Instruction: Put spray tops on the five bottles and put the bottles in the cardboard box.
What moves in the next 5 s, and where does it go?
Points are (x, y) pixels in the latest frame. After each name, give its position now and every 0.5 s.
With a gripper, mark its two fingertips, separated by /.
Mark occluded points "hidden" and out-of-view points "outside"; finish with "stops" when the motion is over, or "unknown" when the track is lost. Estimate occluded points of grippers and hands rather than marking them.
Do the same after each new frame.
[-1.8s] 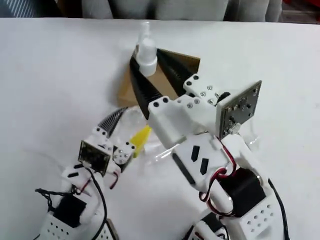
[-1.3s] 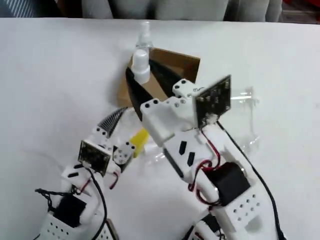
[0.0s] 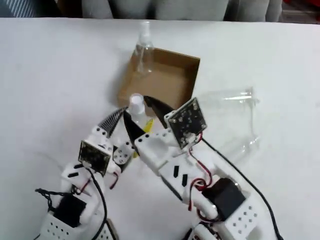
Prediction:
white spray top: (137, 106) (123, 97) (110, 89) (102, 73) (115, 25) (125, 33) (135, 40) (137, 48) (137, 51) (137, 53) (136, 53)
clear plastic bottle: (133, 125) (125, 114) (118, 104) (114, 89) (125, 53) (131, 58) (138, 62) (137, 69) (137, 71) (137, 73) (137, 74)
left gripper: (127, 106)/(153, 119) (114, 99)/(144, 107) (101, 92)/(136, 95) (94, 77)/(131, 77) (113, 37)/(143, 40) (122, 43)/(148, 45) (130, 49)/(153, 50) (132, 54)/(153, 57) (131, 56)/(152, 59) (130, 58)/(152, 61) (129, 60)/(153, 64)
right gripper: (125, 111)/(144, 96) (155, 121)/(170, 112) (186, 132)/(197, 128) (211, 140)/(218, 141) stops

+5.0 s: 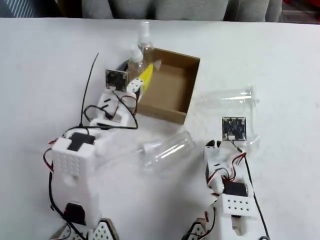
left gripper: (129, 60)/(153, 64) (127, 61)/(155, 65) (126, 72)/(155, 77) (124, 83)/(154, 90) (109, 87)/(124, 90) (77, 105)/(83, 106) (52, 137)/(57, 137) (48, 156)/(53, 155) stops
right gripper: (212, 140)/(219, 141) (212, 140)/(219, 141) (212, 140)/(219, 141) (212, 140)/(219, 141) (212, 140)/(219, 141) (212, 140)/(219, 141) (211, 142)/(218, 142) (206, 153)/(213, 146) (182, 166)/(181, 145) (170, 168)/(163, 139) (169, 165)/(159, 139)

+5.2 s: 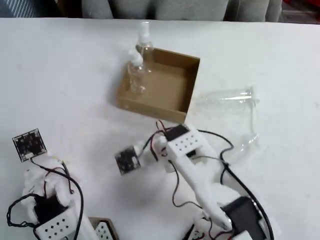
clear plastic bottle: (169, 151) (157, 147) (132, 138) (118, 132) (110, 127) stops
left gripper: (49, 158)/(54, 157) (49, 158)/(54, 157) (49, 158)/(54, 157) (49, 158)/(54, 157) (50, 157)/(55, 157) (51, 145)/(57, 144) (58, 136)/(75, 135) (71, 131)/(94, 127) (79, 126)/(103, 118) (84, 120)/(110, 110) (87, 121)/(112, 108)
right gripper: (169, 164)/(158, 140) (146, 148)/(165, 141) (131, 139)/(157, 136) (132, 135)/(153, 132) (142, 131)/(156, 128) (164, 140)/(175, 140) (168, 144)/(178, 143) (168, 141)/(179, 140) (173, 140)/(183, 139) (176, 140)/(186, 140) (177, 140)/(186, 140)

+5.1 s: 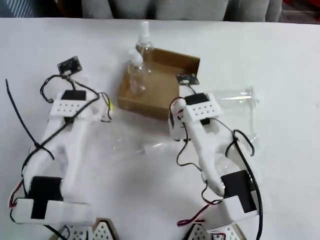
clear plastic bottle: (110, 127) (110, 127) (110, 127) (108, 128) (108, 128) (107, 131) (105, 136) (103, 142) (102, 143) (101, 142) (99, 141)
left gripper: (87, 121)/(112, 107) (88, 123)/(114, 110) (90, 125)/(115, 113) (90, 129)/(117, 117) (90, 129)/(117, 117) (91, 129)/(118, 120) (91, 132)/(122, 127) (91, 135)/(125, 135) (93, 134)/(123, 135) (95, 132)/(121, 134) (93, 131)/(116, 133)

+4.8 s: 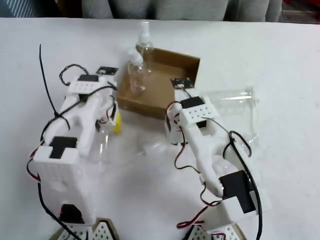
clear plastic bottle: (101, 142) (97, 141) (92, 139) stops
left gripper: (96, 131)/(119, 134) (88, 129)/(111, 131) (82, 127)/(105, 129) stops
right gripper: (174, 143)/(185, 143) (171, 141)/(181, 141) (168, 139)/(178, 139) (155, 141)/(168, 141) (153, 144)/(164, 144) (153, 143)/(164, 143) (154, 142)/(164, 142) (154, 142)/(164, 141) (157, 146)/(168, 145) (154, 155)/(166, 155) (153, 149)/(164, 149)

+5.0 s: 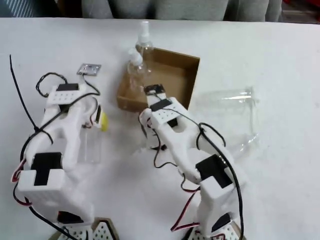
clear plastic bottle: (93, 140) (93, 140) (93, 140) (93, 140) (93, 140) (93, 139) (93, 139) (92, 139) (95, 132) (105, 118) (112, 116)
white spray top: (146, 148) (143, 137) (139, 136) (138, 138) (138, 138) (131, 143) (133, 143) (132, 145) (150, 126) (170, 91) (185, 49)
left gripper: (82, 128)/(105, 131) (82, 128)/(105, 131) (82, 128)/(105, 131) (82, 128)/(105, 131) (82, 129)/(105, 132) (82, 128)/(105, 130) (82, 128)/(105, 130) (82, 128)/(105, 130) (89, 115)/(113, 116) (99, 101)/(126, 104) (104, 100)/(134, 107)
right gripper: (153, 149)/(164, 149) (141, 133)/(153, 131) (134, 134)/(146, 133) (132, 136)/(144, 136) (132, 138)/(144, 137) (126, 146)/(138, 145) (127, 149)/(139, 147) (126, 152)/(139, 148) (142, 132)/(158, 127) (158, 96)/(179, 95) (167, 51)/(195, 50)

